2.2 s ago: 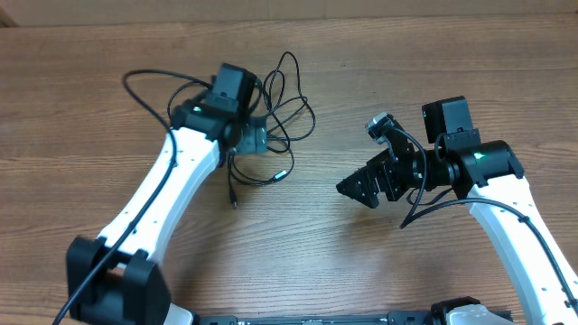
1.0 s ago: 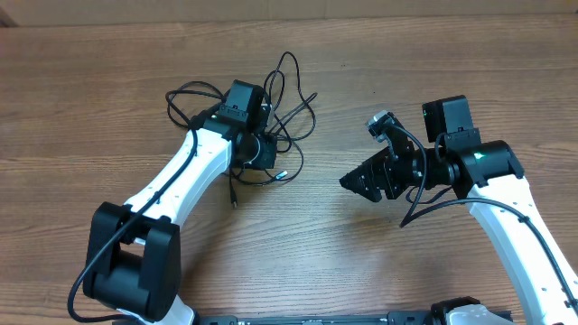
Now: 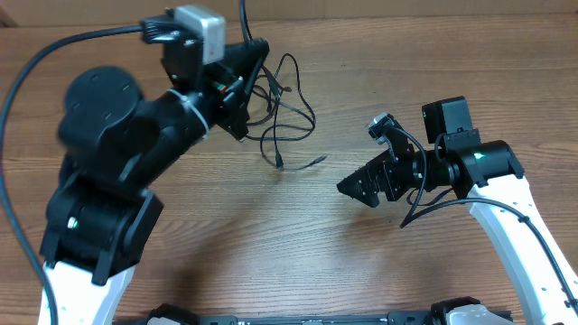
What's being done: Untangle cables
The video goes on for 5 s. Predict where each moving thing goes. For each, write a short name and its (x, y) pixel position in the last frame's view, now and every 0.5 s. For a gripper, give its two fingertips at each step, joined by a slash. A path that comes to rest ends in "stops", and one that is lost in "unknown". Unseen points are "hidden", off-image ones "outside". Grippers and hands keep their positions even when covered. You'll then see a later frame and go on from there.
thin black cable: (266, 87) (257, 78) (262, 84) (277, 90) (298, 93) (318, 97) (323, 96) (329, 98) stops
black cable with silver plugs: (275, 119) (269, 135) stops
robot's left gripper: (264, 44)/(264, 44) (250, 26)/(251, 27) (259, 39)/(259, 39) (282, 35)/(282, 35) (314, 44)/(314, 44) (341, 58)/(341, 58) (351, 57)/(352, 57) (359, 61)/(359, 61) (358, 68)/(359, 68) (354, 69)/(355, 69) (361, 54)/(361, 54)
robot's right gripper: (341, 187)/(366, 167) (340, 186)/(366, 164) (338, 159)/(363, 133) (337, 125)/(365, 88) (333, 111)/(357, 67) (336, 101)/(354, 67) (345, 84)/(345, 84) (342, 88)/(345, 83) (343, 89)/(343, 89) (342, 86)/(342, 86) (338, 98)/(346, 81)

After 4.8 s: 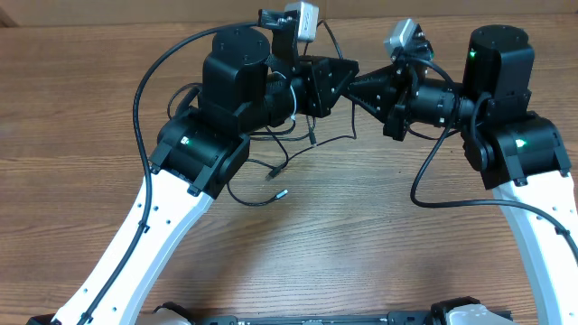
thin black cable: (326, 103) (328, 101) (326, 118) (315, 123) (316, 121) (318, 117) (323, 112) (336, 110) (348, 113) (349, 115) (356, 107)
robot's left gripper: (355, 66)/(355, 66) (362, 60)/(362, 60) (349, 75)/(353, 74) (326, 82)/(336, 80) (328, 72)/(331, 72) (333, 57)/(335, 57) (337, 55)/(337, 55) (356, 60)/(357, 60) (372, 61)/(373, 61) (334, 67)/(371, 60) (296, 87)/(341, 74)
robot's right gripper: (342, 88)/(343, 88) (342, 89)/(342, 89) (343, 90)/(343, 90) (350, 83)/(350, 82) (346, 92)/(355, 77) (346, 100)/(350, 92) (336, 124)/(353, 80) (337, 124)/(352, 81) (346, 100)/(346, 100) (348, 96)/(348, 96) (374, 61)/(374, 61)

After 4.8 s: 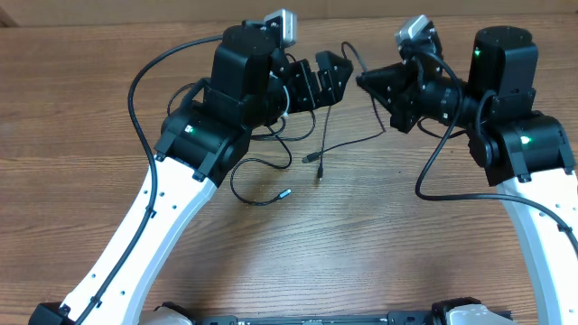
thin black cable: (348, 112) (371, 97) (403, 79) (431, 70) (467, 69) (500, 77) (508, 99) stops
robot's left gripper: (304, 79)/(348, 67) (292, 94)/(338, 81) (289, 102)/(334, 89) stops
robot's right gripper: (362, 77)/(362, 77) (387, 39)/(387, 39) outside outside (545, 17)/(545, 17) outside outside outside (498, 40)/(506, 46) (360, 52)/(370, 52) (292, 97)/(309, 94)

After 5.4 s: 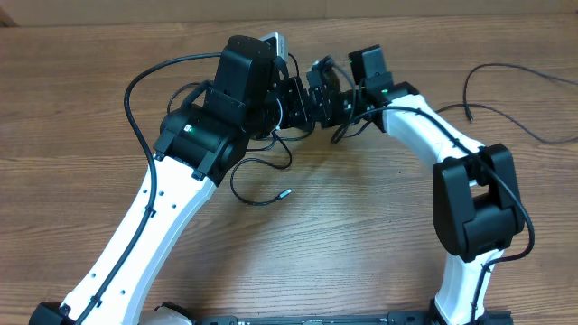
black cable with silver plugs: (269, 135) (269, 135) (269, 135) (269, 135) (269, 135) (271, 135) (283, 133) (320, 120) (340, 110) (351, 103) (377, 104)
black USB cable: (231, 117) (231, 117) (231, 117) (231, 117) (231, 117) (231, 117) (235, 117) (264, 120) (284, 120) (292, 119) (296, 118)
robot's right gripper: (280, 120)/(301, 114) (256, 141)/(277, 129) (250, 124)/(271, 111) (247, 108)/(270, 102) (247, 107)/(265, 103) (265, 117)/(266, 117) (296, 103)/(296, 103) (347, 79)/(347, 79) (363, 59)/(363, 59) (377, 59)/(377, 59) (428, 48)/(428, 48)

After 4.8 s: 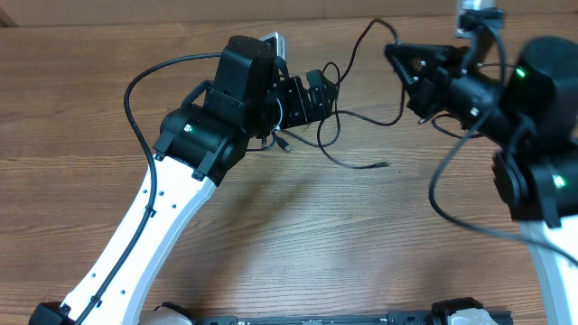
black cable with silver plugs: (358, 99) (411, 123) (444, 132) (467, 137) (488, 143) (507, 146) (518, 145) stops
robot's right gripper: (394, 49)/(394, 49) (465, 57)/(465, 57) (495, 66)/(495, 66) (526, 75)/(526, 75) (576, 96)/(576, 96) outside outside outside outside outside outside

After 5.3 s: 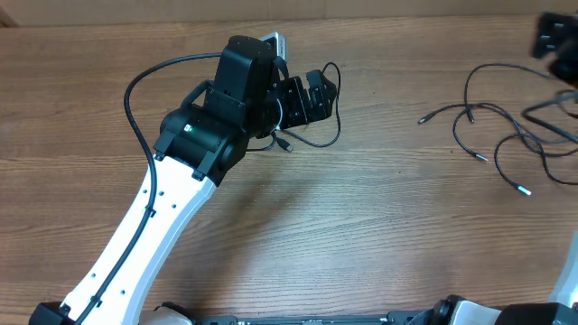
black USB cable: (296, 118) (296, 118) (296, 118) (296, 118) (297, 118) (298, 118) (298, 118) (298, 118) (304, 109) (315, 93) (325, 78)
robot's right gripper: (540, 17)/outside (395, 34)/(426, 49) (316, 54)/(345, 61) (298, 71)/(328, 77) (314, 74)/(325, 77) (322, 81)/(322, 81) (322, 82)/(322, 82) (322, 83)/(322, 83) (322, 83)/(322, 83) (321, 70)/(321, 70) outside

